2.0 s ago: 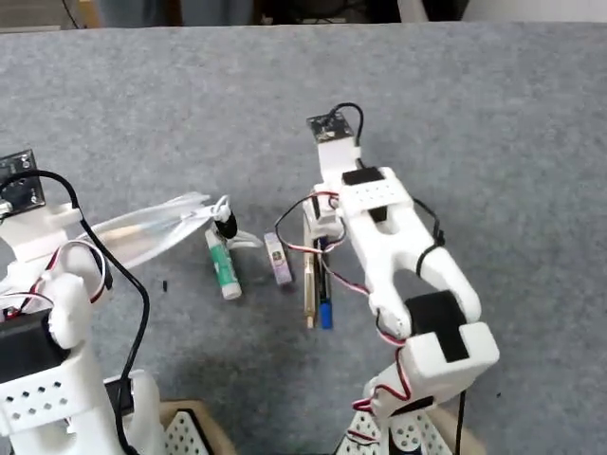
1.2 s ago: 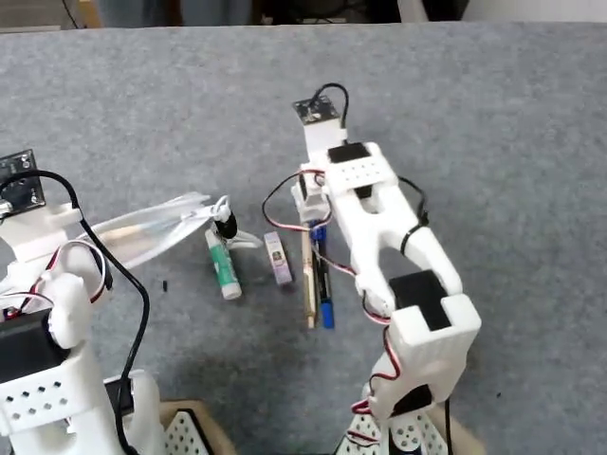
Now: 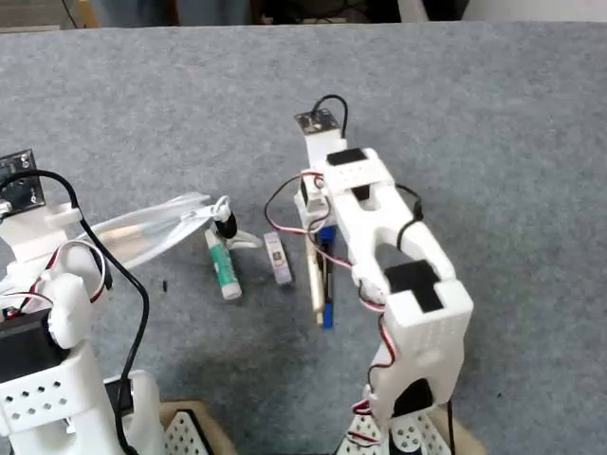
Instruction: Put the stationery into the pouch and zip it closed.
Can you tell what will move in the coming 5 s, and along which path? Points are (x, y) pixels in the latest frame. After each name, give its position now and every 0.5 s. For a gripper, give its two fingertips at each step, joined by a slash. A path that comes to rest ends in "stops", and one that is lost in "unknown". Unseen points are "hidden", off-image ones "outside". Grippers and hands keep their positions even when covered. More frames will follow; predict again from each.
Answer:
blue and black marker: (327, 275) (327, 272) (328, 269) (333, 268) (330, 271) (316, 209) (298, 231) (278, 348) stops
right gripper: (316, 227)/(336, 223) (316, 221)/(336, 216) (322, 216)/(340, 212) (330, 213)/(345, 210) (320, 212)/(333, 210) (309, 154)/(323, 151) (273, 120)/(285, 115) (233, 132)/(243, 124) (312, 188)/(329, 180) (306, 257)/(328, 245) (287, 301)/(311, 284)

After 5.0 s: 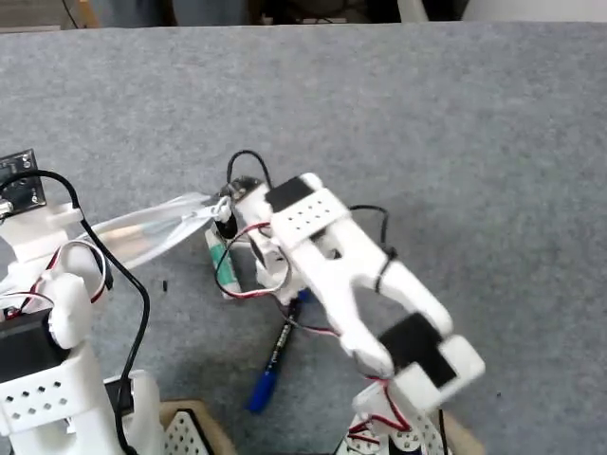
blue and black marker: (278, 348) (278, 348) (279, 347) (289, 361) (298, 373) stops
cream pen: hidden hidden hidden hidden hidden hidden (323, 259) (322, 257) (321, 250) (321, 219) (321, 189)
right gripper: (287, 301)/(311, 284) (291, 300)/(315, 283) (290, 299)/(314, 282) (299, 299)/(318, 287) (305, 300)/(321, 291) (293, 281)/(310, 270) (288, 228)/(310, 218) (287, 223)/(306, 213) (286, 212)/(303, 202) (290, 175)/(305, 167) (294, 139)/(308, 132)

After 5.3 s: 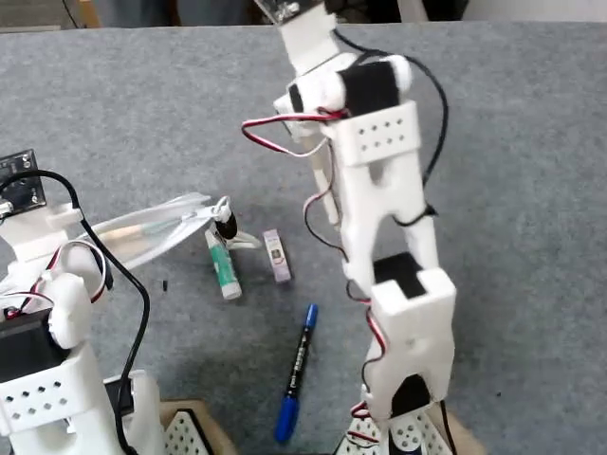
cream pen: (321, 171) hidden (175, 175) (166, 191) (159, 203) hidden hidden hidden hidden (182, 244) (167, 243)
translucent white zip pouch: (150, 235) (150, 235) (152, 238) (154, 244) (156, 247) hidden hidden (156, 248) stops
left gripper: (102, 267)/(95, 254) (102, 267)/(95, 254) (108, 267)/(101, 254) (104, 279)/(97, 265) (109, 279)/(101, 265) stops
right gripper: (297, 117)/(309, 111) (197, 140)/(208, 130) (116, 150)/(128, 125) (105, 173)/(118, 147) (98, 183)/(110, 156) (95, 189)/(106, 162) (92, 194)/(102, 168) (131, 185)/(142, 165) (179, 221)/(188, 204) (189, 246)/(198, 230) (199, 248)/(230, 191)

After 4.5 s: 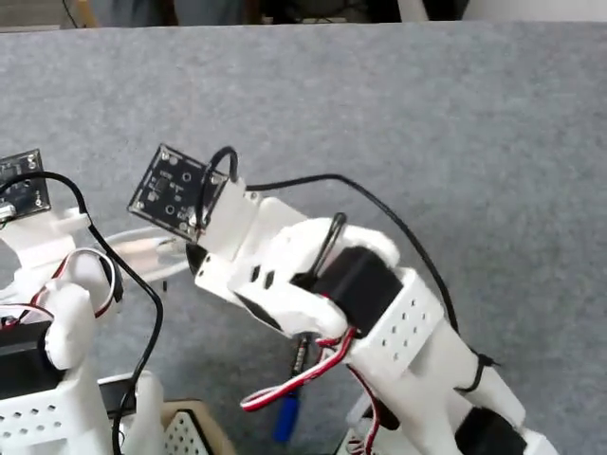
cream pen: (182, 244) (167, 243) (158, 243) (155, 243) (150, 243) stops
translucent white zip pouch: (156, 253) (156, 250) (156, 246) (153, 244) stops
left gripper: (113, 277)/(105, 264) (113, 277)/(105, 264) (111, 277)/(103, 264) (106, 277)/(98, 264) (102, 277)/(94, 264) stops
right gripper: (189, 246)/(198, 230) (199, 248)/(230, 191) (233, 232)/(284, 160) (285, 232)/(340, 183) (300, 286)/(344, 253) (296, 318)/(335, 290) (286, 336)/(323, 307) (291, 351)/(322, 324) (298, 342)/(330, 318) (303, 329)/(335, 307) (311, 324)/(338, 306)

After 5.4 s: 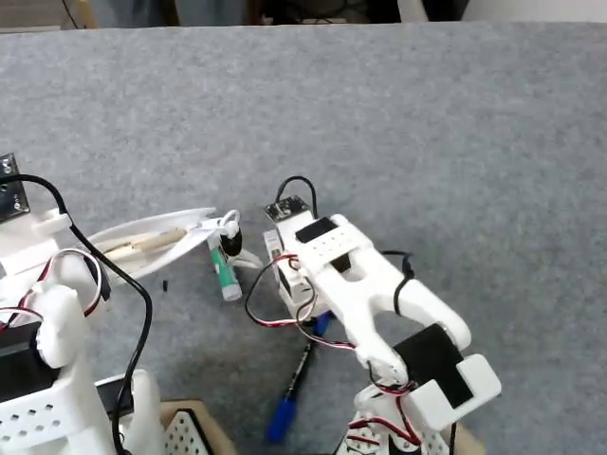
blue and black marker: (299, 375) (322, 383) (303, 330) (307, 296) (311, 269) (312, 272) (315, 267) (317, 256) (301, 208) (251, 179) (201, 151)
small lilac eraser: (277, 256) (277, 256) (270, 242) (270, 241) (269, 240) (269, 240) (269, 240) (269, 240) (269, 240) hidden hidden
right gripper: (311, 324)/(336, 307) (314, 318)/(328, 311) (283, 271)/(296, 265) (294, 236)/(310, 232) (303, 211)/(321, 208) (302, 221)/(325, 217) (304, 221)/(324, 218) (305, 207)/(319, 204) (287, 148)/(302, 145) (233, 116)/(250, 109) (179, 85)/(198, 74)

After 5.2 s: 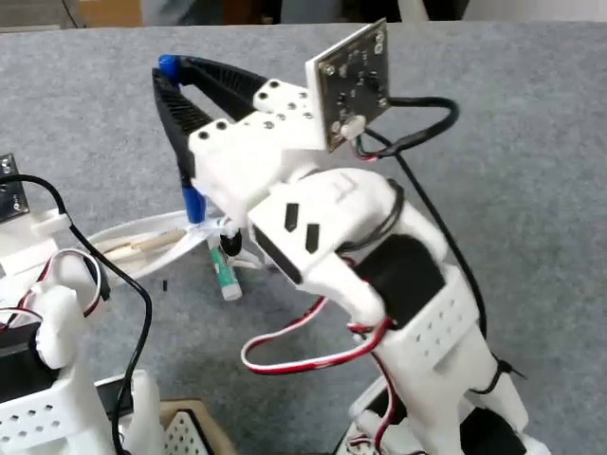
blue and black marker: (181, 139) (166, 163) (150, 186) (155, 207) (166, 230) (161, 238) (153, 242) (148, 245) stops
right gripper: (157, 72)/(177, 60) (143, 96)/(163, 84) (129, 120)/(148, 109) (151, 160)/(171, 149) (175, 211)/(193, 199) (172, 229)/(189, 215) (176, 230)/(201, 204) (200, 218)/(248, 164) (222, 213)/(282, 148) (241, 218)/(295, 167) (261, 224)/(309, 187)

